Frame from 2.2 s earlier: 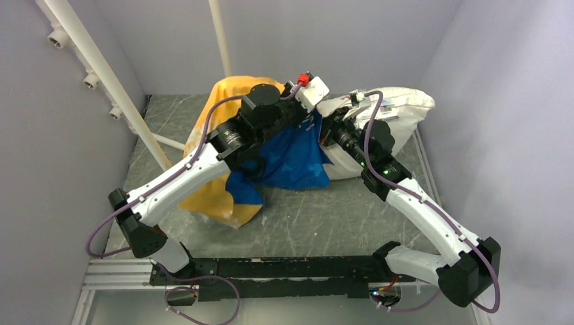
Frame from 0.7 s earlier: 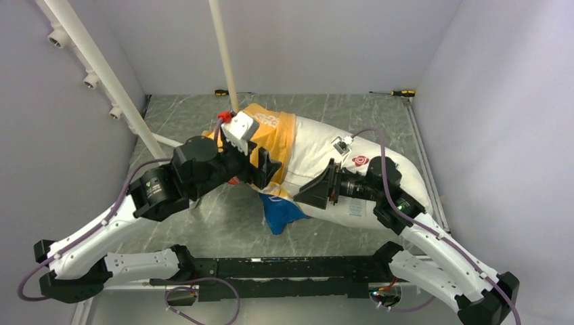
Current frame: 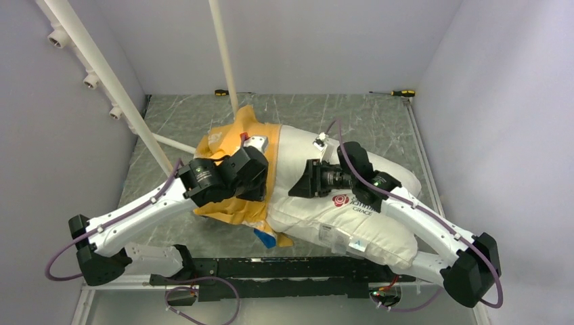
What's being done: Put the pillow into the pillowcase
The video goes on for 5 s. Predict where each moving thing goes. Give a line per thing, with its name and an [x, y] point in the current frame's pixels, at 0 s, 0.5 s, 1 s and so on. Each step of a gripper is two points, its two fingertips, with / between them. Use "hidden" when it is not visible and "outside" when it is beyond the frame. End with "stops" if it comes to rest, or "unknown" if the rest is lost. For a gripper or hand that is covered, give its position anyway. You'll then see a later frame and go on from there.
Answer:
white pillow: [330, 191] [330, 191] [332, 193] [331, 192] [331, 191] [330, 190] [329, 190] [322, 188] [319, 195] [320, 205] [320, 205]
orange and blue pillowcase: [240, 176] [240, 176] [241, 175] [244, 168] [248, 159] [251, 151] [250, 153] [239, 159] [233, 166] [223, 173] [224, 174]
robot's left gripper: [255, 190]/[265, 192] [264, 189]/[273, 191] [274, 188]/[274, 188] [279, 190]/[279, 190] [307, 164]/[307, 164] [310, 158]/[310, 158] [283, 161]/[283, 161] [273, 158]/[273, 158] [252, 178]/[253, 178] [249, 143]/[270, 147] [258, 161]/[258, 161]
robot's right gripper: [290, 192]/[297, 190] [287, 194]/[298, 190] [279, 194]/[289, 189] [267, 186]/[267, 186] [272, 159]/[272, 159] [276, 148]/[276, 148] [276, 164]/[289, 159] [283, 166]/[291, 160] [282, 143]/[292, 139] [275, 178]/[281, 175] [274, 178]/[279, 175]

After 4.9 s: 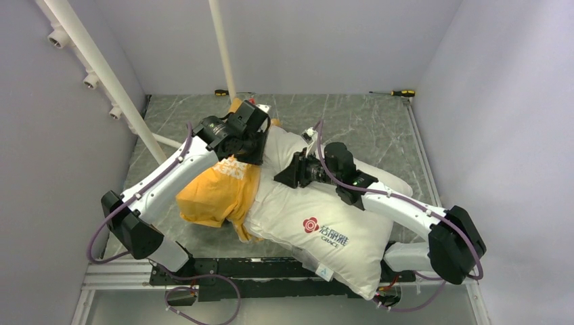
white pillow: [320, 205] [320, 206] [323, 208] [325, 210] [325, 210] [334, 209] [336, 207] [336, 206] [334, 202] [332, 197] [330, 197]
orange and blue pillowcase: [224, 174] [222, 175] [233, 171] [245, 159] [246, 159] [262, 152] [263, 151] [261, 150] [254, 148] [246, 146] [244, 147]
robot's left gripper: [255, 161]/[261, 162] [261, 153]/[261, 153] [293, 157]/[293, 157] [325, 148]/[325, 148] [304, 162]/[304, 162] [273, 144]/[273, 144] [277, 150]/[294, 157] [301, 155]/[304, 158] [281, 140]/[281, 140] [269, 130]/[269, 130] [268, 136]/[268, 136]
robot's right gripper: [274, 178]/[280, 175] [265, 178]/[272, 174] [255, 165]/[258, 163] [260, 147]/[262, 146] [264, 156]/[275, 156] [297, 162]/[315, 162] [289, 154]/[306, 158] [291, 150]/[309, 156] [290, 157]/[307, 158] [296, 169]/[309, 160] [276, 187]/[291, 170]

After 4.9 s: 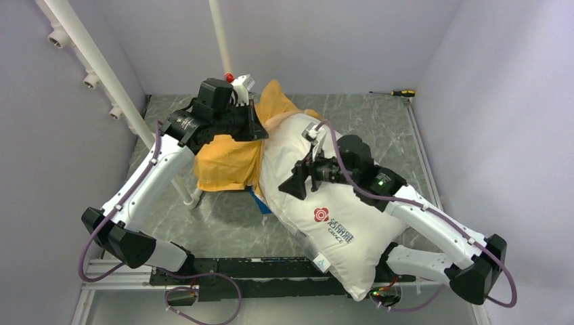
white pillow: [330, 198] [333, 196] [332, 190] [330, 182] [317, 186] [317, 188] [316, 192] [318, 192] [318, 193] [318, 197] [318, 201]
orange and blue pillowcase: [244, 146] [245, 148] [250, 137] [267, 115] [244, 136] [235, 152] [233, 161] [227, 165] [228, 164] [233, 162] [238, 159]
robot's left gripper: [268, 135]/[268, 135] [272, 141]/[272, 141] [290, 131]/[290, 131] [330, 125]/[330, 125] [272, 137]/[272, 137] [269, 145]/[269, 145] [265, 159]/[269, 159] [250, 119]/[275, 123] [260, 119]/[263, 119] [272, 113]/[272, 113] [300, 119]/[300, 119]
robot's right gripper: [280, 186]/[292, 170] [279, 176]/[280, 175] [285, 154]/[285, 154] [285, 136]/[286, 136] [289, 156]/[303, 148] [283, 138]/[290, 135] [259, 149]/[264, 147] [293, 139]/[309, 134] [300, 130]/[317, 130] [282, 125]/[291, 128] [286, 127]/[286, 127]

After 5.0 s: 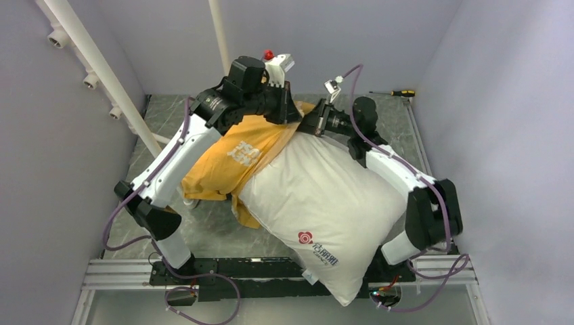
white pillow: [318, 201] [318, 197] [320, 197] [320, 196] [315, 195] [308, 194] [304, 178] [300, 156] [295, 136] [288, 128] [289, 131]
orange and blue pillowcase: [239, 159] [247, 149] [249, 145] [245, 145] [244, 145] [244, 145] [238, 142] [231, 139] [223, 134] [217, 126] [217, 125]
robot's left gripper: [303, 119]/[303, 119] [342, 131]/[342, 131] [342, 140]/[342, 140] [283, 128]/[283, 128] [280, 125]/[280, 125] [279, 132]/[280, 132] [287, 133]/[287, 133] [282, 116]/[306, 123] [232, 158]/[259, 162] [222, 211]/[249, 208] [230, 194]/[247, 187]
robot's right gripper: [287, 125]/[287, 125] [292, 121]/[292, 120] [285, 125]/[285, 125] [306, 129]/[323, 136] [340, 163]/[364, 169] [331, 219]/[344, 231] [316, 165]/[316, 165] [303, 134]/[303, 134] [298, 107]/[298, 107] [296, 95]/[296, 95] [299, 102]/[299, 102]

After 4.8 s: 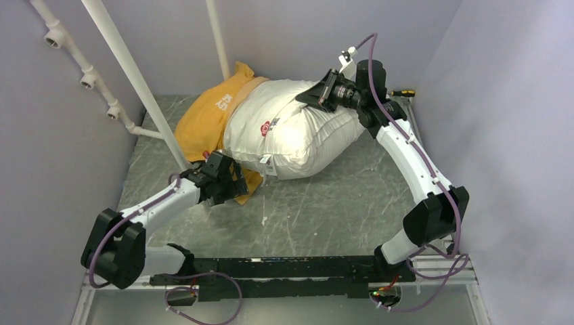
white pillow: [287, 128] [292, 136] [302, 144] [311, 152] [318, 161] [320, 163] [321, 151] [317, 142] [307, 144] [300, 147] [303, 151]
orange and blue pillowcase: [216, 126] [218, 123] [222, 135] [226, 145] [229, 145] [229, 142] [229, 135] [229, 138] [225, 156] [223, 167] [228, 173]
robot's left gripper: [224, 201]/[247, 192] [249, 183]/[249, 183] [323, 201]/[323, 201] [294, 197]/[312, 202] [242, 204]/[267, 199] [263, 213]/[272, 210] [286, 186]/[286, 186] [301, 190]/[301, 190] [315, 203]/[315, 203] [327, 188]/[344, 204] [238, 137]/[258, 134]
robot's right gripper: [297, 97]/[298, 98] [305, 116]/[306, 116] [316, 135]/[317, 136] [330, 132]/[354, 140] [361, 169]/[387, 182] [345, 188]/[361, 203] [339, 174]/[340, 175] [316, 158]/[317, 158] [311, 145]/[311, 146] [308, 165]/[308, 165] [309, 169]/[310, 170]

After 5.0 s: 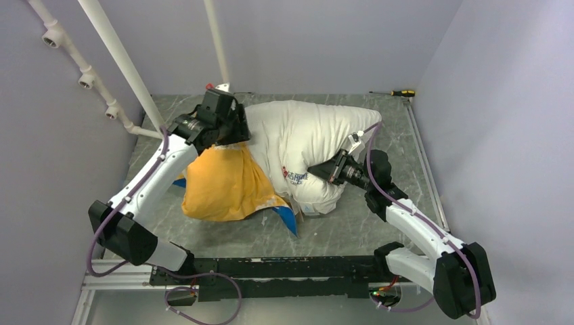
white pillow: [303, 151] [303, 151] [306, 153] [309, 154] [309, 156] [308, 158] [308, 161] [311, 165] [311, 167] [302, 173] [301, 175]
robot's left gripper: [233, 138]/[250, 135] [236, 135]/[239, 135] [250, 127]/[250, 127] [275, 124]/[279, 125] [247, 119]/[262, 118] [245, 116]/[260, 114] [253, 121]/[266, 119] [260, 131]/[272, 131] [262, 138]/[277, 142] [232, 107]/[254, 108] [244, 120]/[245, 119]
robot's right gripper: [309, 170]/[309, 170] [308, 171]/[308, 172] [308, 172]/[308, 172] [306, 175]/[307, 175] [307, 174]/[308, 175] [316, 180]/[321, 181] [341, 156]/[365, 163] [367, 140]/[381, 157] [342, 141]/[343, 143] [333, 163]/[333, 163] [333, 170]/[334, 170]

